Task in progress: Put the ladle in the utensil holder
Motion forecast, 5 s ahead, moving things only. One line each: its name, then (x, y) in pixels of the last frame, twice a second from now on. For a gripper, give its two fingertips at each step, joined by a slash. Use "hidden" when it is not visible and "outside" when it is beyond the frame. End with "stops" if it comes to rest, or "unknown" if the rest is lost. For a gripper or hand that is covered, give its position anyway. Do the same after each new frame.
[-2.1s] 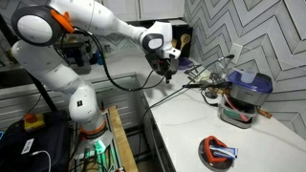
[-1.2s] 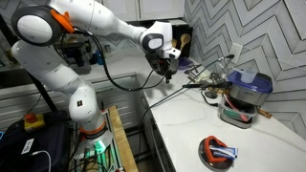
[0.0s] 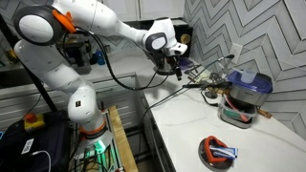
metal ladle: (211, 87) (211, 87) (211, 87) (211, 87) (211, 87) (211, 87) (211, 87) (211, 87) (211, 87) (210, 86) (198, 91)
gripper: (179, 80)/(175, 73) (202, 83)/(196, 77) (207, 85)/(201, 79) (212, 82)/(205, 76) (216, 85)/(209, 78) (215, 84)/(210, 80) (214, 85)/(208, 81) (211, 85)/(209, 84) (211, 86)/(209, 85) (204, 91)/(202, 90) (186, 98)/(184, 97)

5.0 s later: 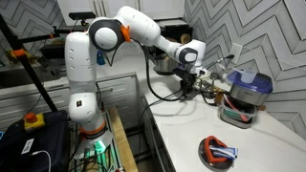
metal ladle: (198, 91) (197, 92) (197, 92) (197, 92) (197, 92) (198, 90) (193, 87) (186, 83) (181, 81) (180, 80) (178, 68)
gripper: (186, 98)/(184, 97) (187, 97)/(181, 92) (192, 98)/(183, 90) (198, 98)/(188, 92) (197, 96)/(192, 92) (195, 94)/(195, 93) (196, 87)/(196, 87) (185, 87)/(184, 86) (180, 86)/(179, 86) (181, 84)/(181, 83) (183, 68)/(182, 68)

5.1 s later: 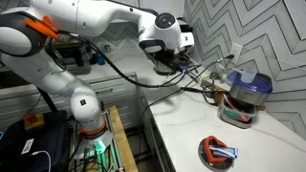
metal ladle: (177, 64) (169, 52) (167, 52) (166, 52) (165, 53) (165, 55) (165, 57) (166, 60) stops
gripper: (181, 62)/(180, 62) (172, 47)/(171, 47) (172, 45)/(172, 45) (163, 34)/(162, 34) (158, 34)/(157, 33) (156, 42)/(156, 41) (159, 39)/(158, 39) (158, 44)/(158, 44) (157, 52)/(157, 52) (158, 54)/(157, 54) (163, 51)/(155, 50)

